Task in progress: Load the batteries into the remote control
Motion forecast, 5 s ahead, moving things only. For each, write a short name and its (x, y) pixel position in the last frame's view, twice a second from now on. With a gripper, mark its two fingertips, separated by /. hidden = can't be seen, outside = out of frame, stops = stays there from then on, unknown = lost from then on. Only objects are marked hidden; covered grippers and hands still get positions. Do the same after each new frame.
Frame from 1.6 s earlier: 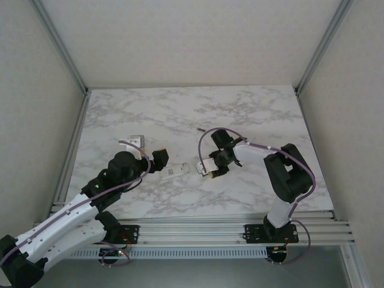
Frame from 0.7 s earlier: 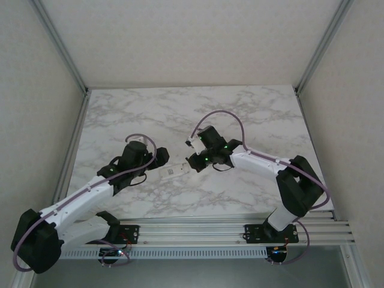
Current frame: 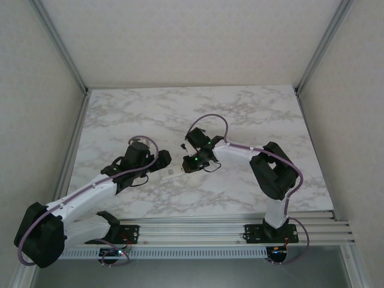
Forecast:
robot's left gripper: (149, 162)/(167, 156) (149, 162)/(167, 156) (150, 169)/(167, 163) (155, 176)/(168, 172) (155, 176)/(166, 173) (155, 176)/(166, 173) (155, 176)/(166, 173) (155, 176)/(166, 173) (155, 176)/(167, 173) (151, 169)/(168, 167) (144, 156)/(162, 154)
robot's right gripper: (186, 170)/(187, 170) (185, 172)/(189, 171) (186, 171)/(188, 171) (184, 170)/(186, 169) (184, 170)/(188, 168) (184, 168)/(187, 167) (184, 168)/(186, 168) (184, 169)/(185, 168) (183, 169)/(186, 168) (194, 135)/(203, 134) (197, 125)/(204, 122)

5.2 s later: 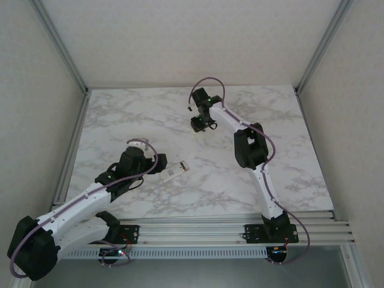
small black battery: hidden hidden (194, 152) (183, 165) stops
robot's left gripper: (145, 157)/(162, 156) (146, 159)/(164, 157) (146, 159)/(165, 156) (146, 161)/(165, 157) (146, 161)/(165, 157) (146, 161)/(165, 157) (147, 161)/(165, 157) (153, 173)/(166, 170) (156, 176)/(169, 172) stops
robot's right gripper: (197, 128)/(204, 125) (200, 130)/(200, 129) (187, 150)/(187, 150) (182, 160)/(182, 160) (183, 162)/(185, 161) (183, 163)/(185, 162) (180, 159)/(183, 158) (183, 160)/(183, 160) (185, 163)/(186, 162) (186, 159)/(189, 158) (183, 163)/(187, 162)

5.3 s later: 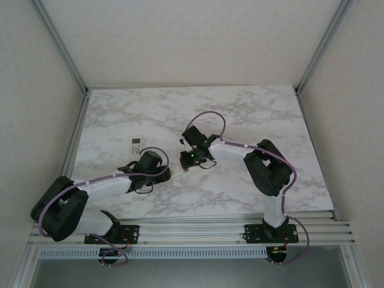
white battery cover: hidden hidden hidden hidden hidden (140, 176) hidden hidden hidden hidden (223, 175)
robot's left gripper: (156, 176)/(167, 173) (156, 176)/(167, 173) (156, 176)/(167, 173) (155, 174)/(168, 170) (134, 163)/(149, 154) (102, 159)/(115, 140) (91, 163)/(101, 143) (92, 162)/(104, 143) (123, 153)/(140, 141) (132, 155)/(149, 145) (134, 154)/(151, 145)
robot's right gripper: (184, 164)/(186, 163) (184, 164)/(185, 164) (186, 168)/(187, 168) (188, 175)/(191, 174) (182, 152)/(202, 150) (138, 170)/(152, 156) (136, 182)/(146, 168) (142, 180)/(149, 171) (189, 165)/(193, 152) (190, 175)/(190, 162) (210, 146)/(224, 143)

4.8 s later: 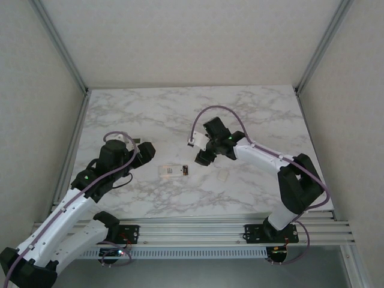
white battery cover: (223, 175) (223, 175) (223, 175) (220, 179) (214, 187) hidden (207, 180) (204, 180) hidden hidden hidden
robot's right gripper: (197, 158)/(203, 145) (221, 158)/(237, 167) (217, 174)/(230, 178) (213, 169)/(219, 168) (208, 187)/(208, 180) (204, 177)/(210, 162) (202, 178)/(222, 176) (203, 180)/(215, 178) (192, 170)/(200, 161) (185, 174)/(188, 162) (187, 176)/(197, 163)

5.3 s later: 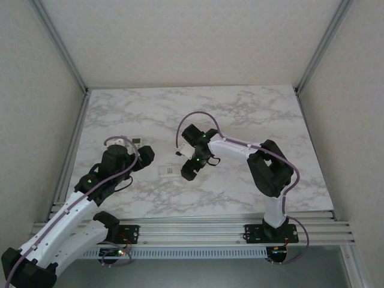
robot's left gripper: (131, 158)/(149, 150) (131, 160)/(149, 151) (131, 160)/(149, 151) (131, 160)/(149, 152) (131, 161)/(149, 152) (131, 162)/(149, 153) (146, 177)/(157, 171) (154, 179)/(163, 176) (158, 178)/(164, 176) stops
robot's right gripper: (188, 176)/(197, 163) (193, 176)/(197, 168) (191, 171)/(192, 162) (185, 176)/(186, 166) (185, 177)/(185, 165) (184, 175)/(186, 162) (187, 169)/(197, 170) (185, 167)/(191, 167) (184, 165)/(190, 165) (183, 165)/(187, 165) (184, 170)/(191, 169)

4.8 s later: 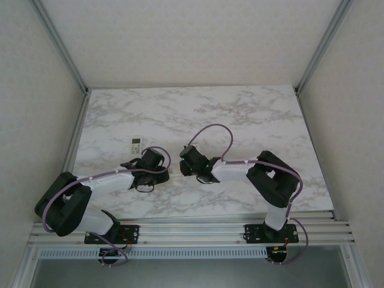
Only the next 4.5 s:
white remote control: (174, 170) (175, 170) (176, 170) (177, 170) (177, 171) (176, 172) (175, 173) (173, 173) (160, 170) (156, 163)
white battery cover: (185, 169) hidden (185, 171) (186, 172) (185, 174) (184, 176) (183, 178) (181, 178) (163, 178) hidden
robot's left gripper: (160, 178)/(166, 176) (159, 176)/(166, 174) (159, 175)/(166, 173) (159, 174)/(166, 172) (159, 173)/(167, 171) (136, 156)/(151, 145) (130, 164)/(145, 153) (138, 164)/(147, 153) (150, 159)/(153, 154) (147, 149)/(149, 147)
robot's right gripper: (184, 167)/(188, 167) (184, 167)/(195, 166) (187, 170)/(190, 170) (187, 164)/(193, 163) (188, 172)/(193, 172) (178, 163)/(190, 152) (176, 177)/(183, 163) (171, 174)/(177, 167) (154, 169)/(161, 165) (150, 164)/(161, 159)

